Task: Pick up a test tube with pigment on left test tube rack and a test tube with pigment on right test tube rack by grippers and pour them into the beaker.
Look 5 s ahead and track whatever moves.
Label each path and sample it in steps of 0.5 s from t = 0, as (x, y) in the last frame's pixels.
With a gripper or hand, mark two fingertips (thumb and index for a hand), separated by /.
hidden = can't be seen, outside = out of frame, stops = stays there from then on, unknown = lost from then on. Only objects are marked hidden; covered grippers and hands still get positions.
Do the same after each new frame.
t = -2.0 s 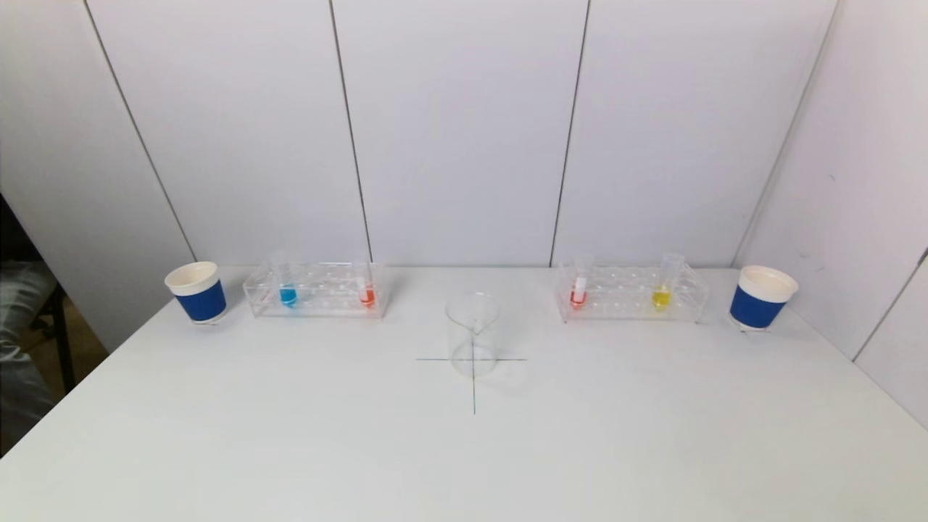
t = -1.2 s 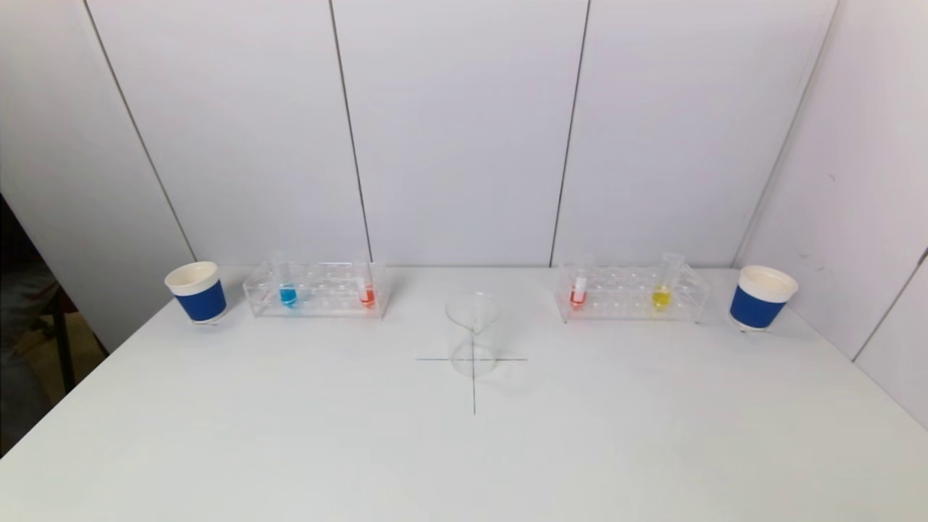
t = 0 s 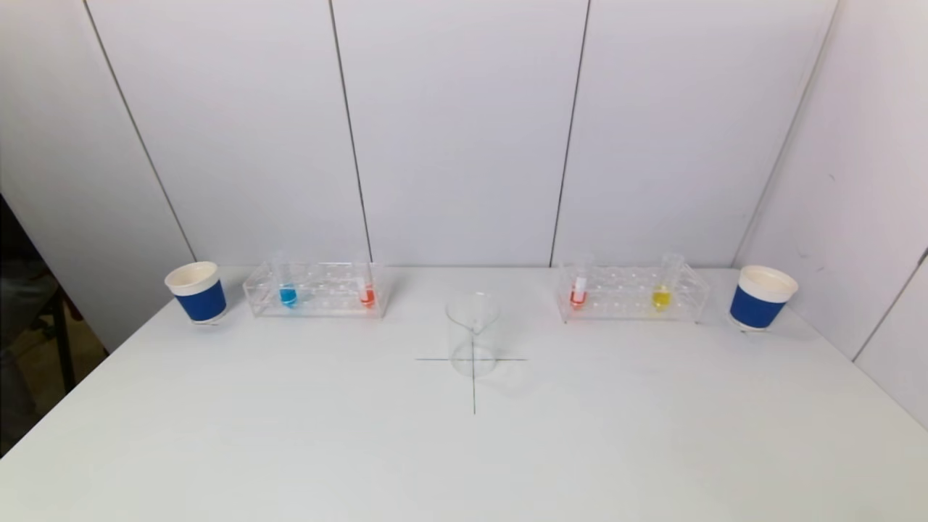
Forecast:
robot's right gripper: outside outside outside outside (833, 219)/(904, 213) (732, 221)/(804, 218) (667, 236)/(736, 229) (627, 239)/(693, 232) (608, 247)/(672, 241) (599, 263)/(660, 257) (592, 260)/(653, 255)

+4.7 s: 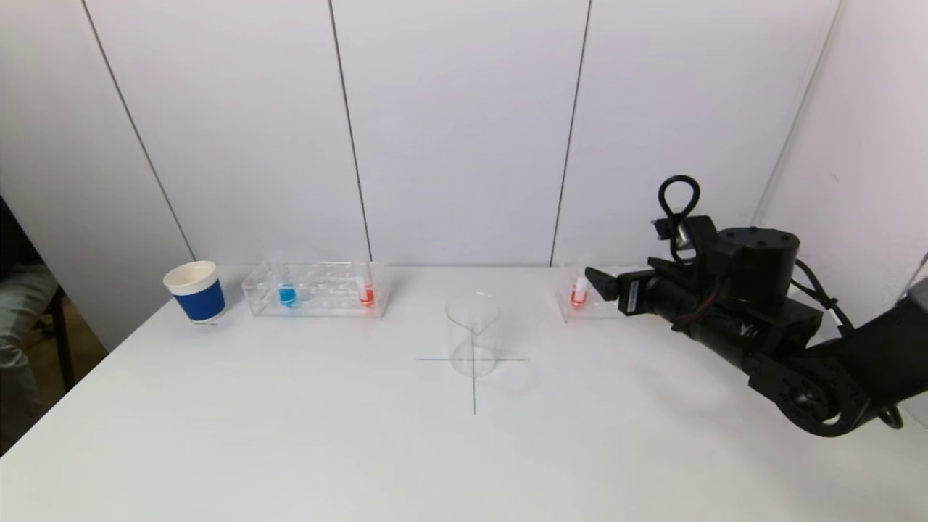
robot's right gripper: (596, 263)/(657, 258) (589, 261)/(650, 257) (584, 268)/(643, 264) (577, 271)/(635, 268) (573, 262)/(630, 259) (570, 255)/(626, 253) (565, 260)/(620, 258) (561, 265)/(617, 262) stops

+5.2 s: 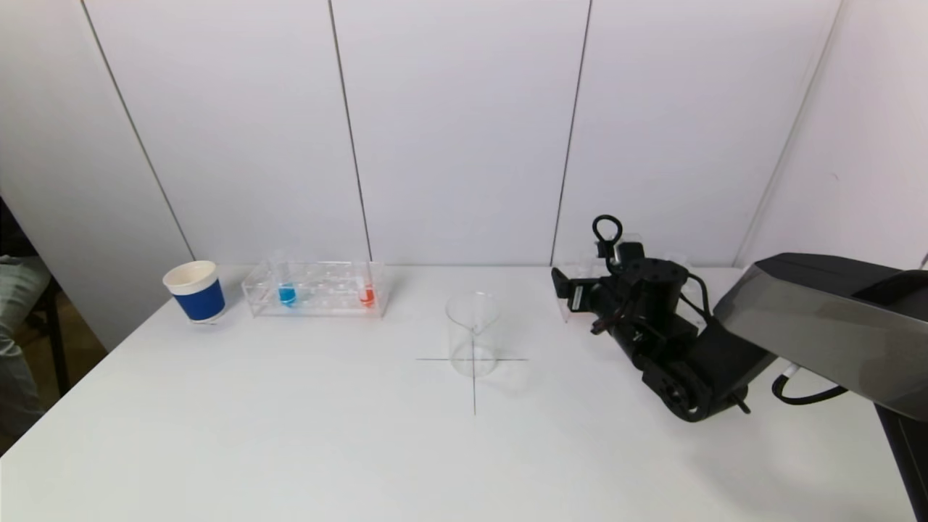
robot's right gripper: (561, 265)/(616, 267) (557, 259)/(611, 261) (558, 254)/(613, 256) (559, 254)/(613, 257) (559, 255)/(613, 259) (559, 257)/(613, 260) (558, 258)/(612, 261) (557, 257)/(611, 260) (557, 257)/(611, 260) (569, 258)/(598, 259) (577, 258)/(591, 259)

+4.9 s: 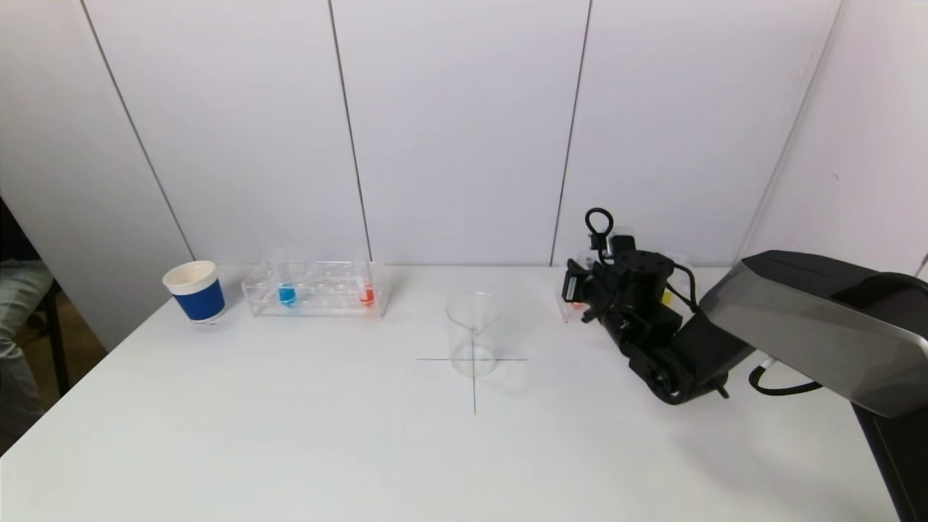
test tube with red pigment: (580, 281) (580, 281) (581, 278) (583, 274) (584, 264) (583, 249) (588, 239) (597, 222) (604, 198) (601, 184) (589, 192)
robot's right gripper: (577, 258)/(591, 259) (577, 258)/(591, 258) (577, 257)/(591, 258) (577, 251)/(591, 252) (578, 241)/(592, 242) (580, 225)/(594, 226) (585, 214)/(600, 215) (593, 197)/(609, 197) (595, 172)/(612, 170) (590, 157)/(608, 151) (566, 168)/(583, 158)

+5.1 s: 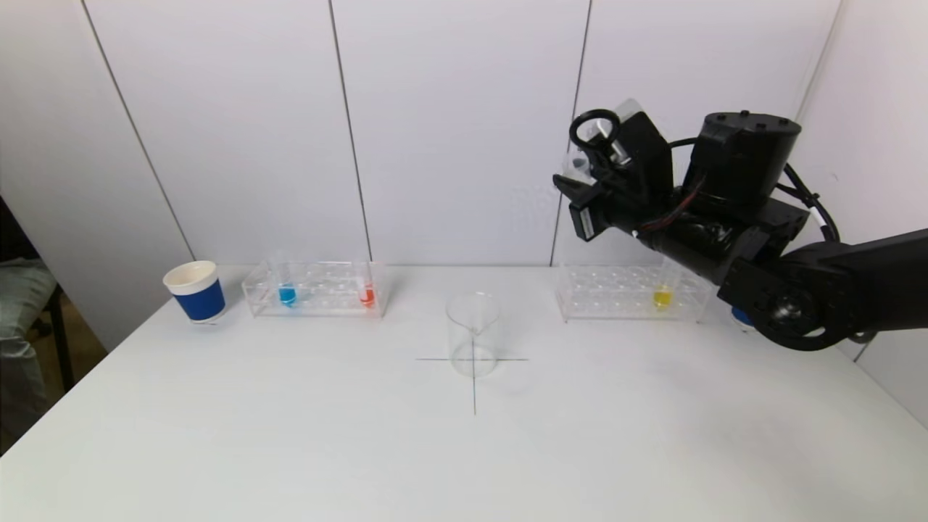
test tube with red pigment: (587, 193) (578, 202) (571, 209) (563, 210) (551, 215) (538, 228) (531, 231) (523, 237) (517, 243) (517, 253) (517, 263)
robot's right gripper: (565, 169)/(581, 159) (556, 185)/(570, 171) (544, 194)/(557, 178) (538, 193)/(550, 176) (529, 200)/(540, 184) (516, 218)/(526, 203) (508, 222)/(517, 206) (496, 233)/(504, 217) (495, 234)/(504, 218) (497, 249)/(505, 233) (498, 263)/(504, 247)

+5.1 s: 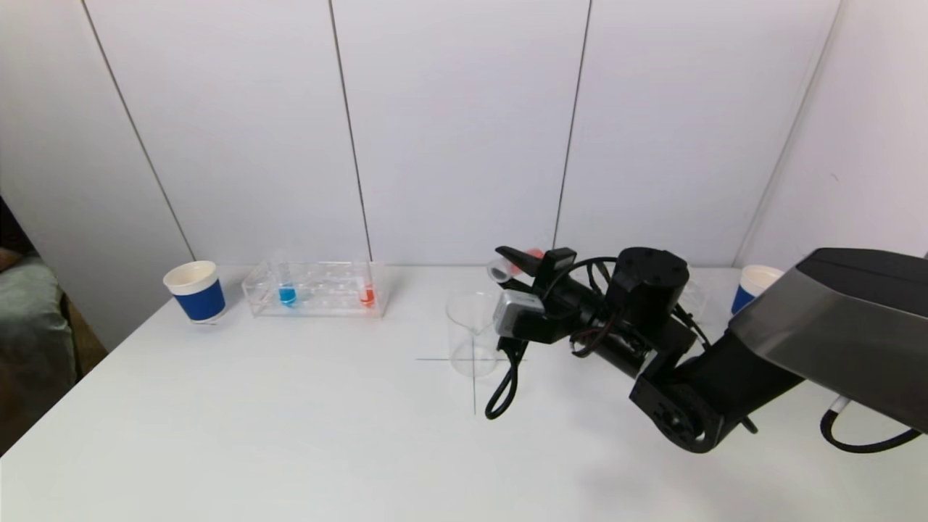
human hand: outside (3, 261)/(5, 273) (25, 284)/(33, 294) (22, 294)/(36, 303) stops

